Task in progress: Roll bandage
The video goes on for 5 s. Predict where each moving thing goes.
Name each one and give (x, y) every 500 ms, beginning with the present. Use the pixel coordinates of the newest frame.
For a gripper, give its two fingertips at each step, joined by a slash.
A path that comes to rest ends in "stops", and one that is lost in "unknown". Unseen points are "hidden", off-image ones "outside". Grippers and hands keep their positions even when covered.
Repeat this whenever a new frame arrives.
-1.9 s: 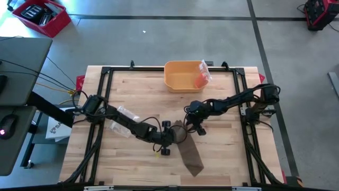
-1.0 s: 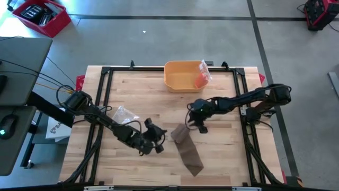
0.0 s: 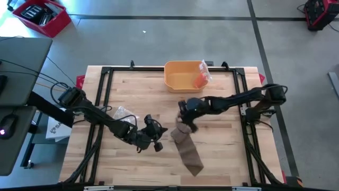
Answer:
brown necktie: (187, 146) (186, 147) (177, 135) (177, 135) (176, 135) (175, 134) (180, 133) (185, 136) (191, 139) (195, 142) (196, 143)
robot's left gripper: (168, 129)/(168, 129) (169, 132)/(169, 132) (166, 131)/(166, 131) (166, 130)/(166, 130) (166, 130)/(166, 130) (167, 131)/(167, 131) (167, 128)/(167, 128) (168, 132)/(168, 132) (168, 126)/(170, 128) (156, 117)/(159, 120) (162, 121)/(165, 124)
robot's right gripper: (176, 122)/(175, 120) (182, 133)/(181, 132) (175, 127)/(175, 126) (194, 149)/(190, 145) (195, 153)/(190, 149) (188, 150)/(186, 148) (197, 148)/(197, 148) (215, 143)/(215, 143) (226, 156)/(226, 156) (228, 164)/(228, 164) (228, 166)/(228, 166)

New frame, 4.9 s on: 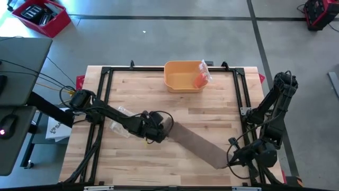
brown necktie: (196, 143) (196, 144) (197, 144) (198, 140) (198, 141) (193, 139) (190, 137) (190, 138) (191, 139) (195, 143) (197, 146)
robot's left gripper: (160, 119)/(163, 122) (163, 124)/(167, 127) (162, 122)/(163, 122) (157, 113)/(158, 114) (158, 112)/(159, 113) (152, 108)/(153, 108) (146, 102)/(146, 103) (152, 104)/(152, 105) (153, 108)/(153, 109) (163, 120)/(163, 121) (165, 126)/(165, 127)
robot's right gripper: (228, 166)/(228, 166) (228, 166)/(228, 166) (229, 169)/(229, 169) (230, 175)/(230, 175) (234, 177)/(234, 177) (223, 169)/(223, 169) (229, 174)/(229, 174) (225, 172)/(225, 172) (224, 160)/(222, 154) (193, 131)/(192, 125) (180, 134)/(178, 126)

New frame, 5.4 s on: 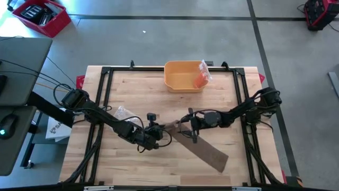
robot's left gripper: (165, 125)/(165, 127) (165, 125)/(165, 126) (166, 125)/(166, 126) (167, 126)/(167, 127) (154, 120)/(157, 126) (178, 135)/(180, 140) (183, 129)/(185, 135) (182, 126)/(184, 130) (182, 122)/(184, 127) (184, 122)/(186, 126) (184, 127)/(184, 127)
robot's right gripper: (177, 132)/(176, 124) (174, 133)/(173, 125) (173, 131)/(173, 124) (173, 126)/(173, 125) (184, 116)/(184, 115) (199, 124)/(199, 124) (197, 123)/(197, 123) (199, 121)/(199, 121) (200, 121)/(200, 121) (198, 127)/(198, 127) (192, 125)/(192, 125)

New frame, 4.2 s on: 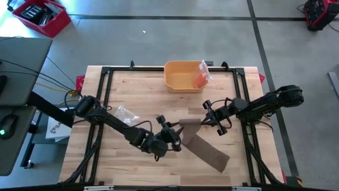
brown necktie: (203, 144) (203, 144) (202, 144) (199, 144) (192, 143) (187, 142) (184, 140) (182, 138) (179, 133) (181, 115) (189, 106)
robot's left gripper: (182, 121)/(184, 126) (187, 125)/(187, 126) (183, 127)/(183, 127) (173, 122)/(173, 122) (162, 121)/(162, 121) (154, 117)/(154, 117) (150, 113)/(150, 113) (150, 113)/(150, 113) (144, 107)/(144, 107) (147, 113)/(147, 113) (160, 137)/(160, 137)
robot's right gripper: (200, 123)/(199, 123) (194, 126)/(194, 126) (192, 124)/(192, 124) (187, 121)/(187, 117) (188, 119)/(188, 113) (207, 140)/(203, 135) (229, 162)/(223, 159) (217, 161)/(216, 161) (219, 150)/(219, 150) (229, 99)/(229, 99) (215, 62)/(215, 62)

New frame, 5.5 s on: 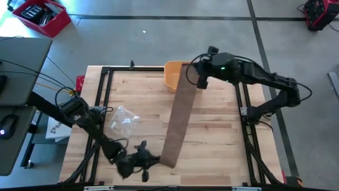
brown necktie: (180, 114) (171, 130) (172, 143) (183, 150) (183, 144) (173, 134) (165, 129) (163, 128) (167, 131) (178, 133) (185, 123)
robot's left gripper: (163, 160)/(163, 160) (154, 164)/(154, 164) (164, 159)/(164, 159) (177, 156)/(177, 157) (184, 138)/(184, 138) (170, 106)/(170, 106) (154, 98)/(154, 98) (153, 100)/(153, 100) (150, 107)/(150, 107) (154, 119)/(154, 119) (168, 143)/(168, 143)
robot's right gripper: (192, 65)/(192, 65) (187, 90)/(187, 90) (187, 104)/(187, 98) (212, 128)/(209, 122) (220, 145)/(216, 139) (203, 152)/(199, 146) (187, 160)/(182, 156) (177, 158)/(174, 153) (188, 157)/(188, 157) (211, 148)/(211, 148) (209, 94)/(209, 94)

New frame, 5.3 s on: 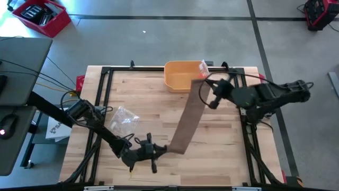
brown necktie: (189, 118) (185, 135) (182, 151) (183, 149) (185, 148) (185, 147) (185, 148) (185, 147) (184, 145) (184, 146) (185, 149)
robot's left gripper: (169, 149)/(169, 149) (170, 173)/(170, 173) (175, 168)/(175, 168) (177, 151)/(177, 151) (177, 151)/(177, 151) (178, 149)/(178, 149) (178, 149)/(178, 149) (178, 150)/(178, 150) (176, 145)/(176, 146) (177, 150)/(177, 150) (178, 150)/(178, 151)
robot's right gripper: (206, 80)/(206, 80) (191, 92)/(191, 92) (178, 128)/(178, 128) (189, 143)/(188, 135) (206, 154)/(205, 144) (198, 154)/(198, 146) (199, 155)/(199, 147) (196, 154)/(196, 146) (200, 147)/(202, 140) (198, 154)/(197, 141) (196, 154)/(194, 141)

